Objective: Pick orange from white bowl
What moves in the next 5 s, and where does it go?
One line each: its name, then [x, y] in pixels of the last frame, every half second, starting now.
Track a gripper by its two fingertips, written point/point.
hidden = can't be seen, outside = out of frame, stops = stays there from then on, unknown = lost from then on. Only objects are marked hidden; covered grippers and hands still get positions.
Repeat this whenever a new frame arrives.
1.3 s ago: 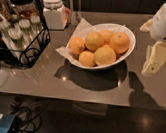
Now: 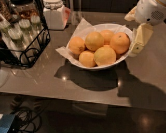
orange: [120, 43] [120, 43] [120, 43] [120, 43] [120, 43] [120, 43] [120, 43] [120, 43] [119, 43] [119, 43] [125, 41]
robot gripper: [126, 18]/[130, 55] [125, 18]/[127, 52] [123, 23]/[125, 50] [121, 24]/[123, 48] [119, 25]/[121, 47] [118, 27]/[119, 48] [118, 29]/[119, 50] [116, 32]/[118, 51] [115, 35]/[117, 53] [115, 35]/[117, 53] [121, 32]/[122, 51]

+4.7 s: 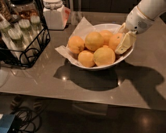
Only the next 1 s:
orange: [119, 43] [129, 39] [139, 35]
robot gripper: [115, 35]/[116, 53] [125, 30]/[125, 51] [134, 25]/[134, 48]

